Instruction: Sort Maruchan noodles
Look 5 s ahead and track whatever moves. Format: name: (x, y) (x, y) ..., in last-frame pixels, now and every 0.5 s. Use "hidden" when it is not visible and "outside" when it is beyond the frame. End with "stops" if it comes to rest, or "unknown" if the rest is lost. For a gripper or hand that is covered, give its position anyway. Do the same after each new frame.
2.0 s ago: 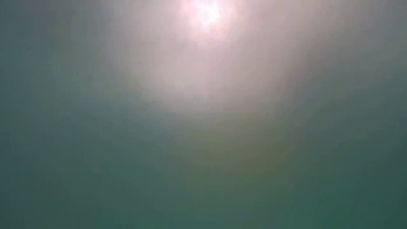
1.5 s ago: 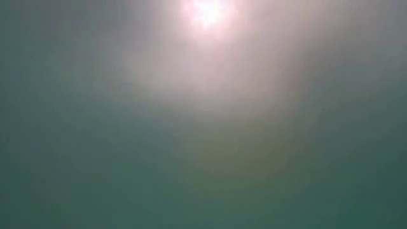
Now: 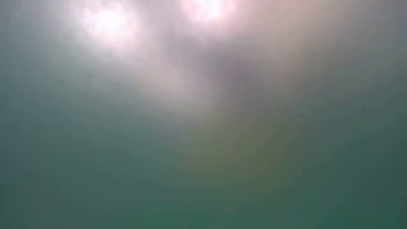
translucent teal plastic bin: (203, 114) (203, 114) (203, 114) (203, 114) (204, 114) (215, 111) (254, 103) (293, 94) (317, 90) (278, 103) (247, 113)

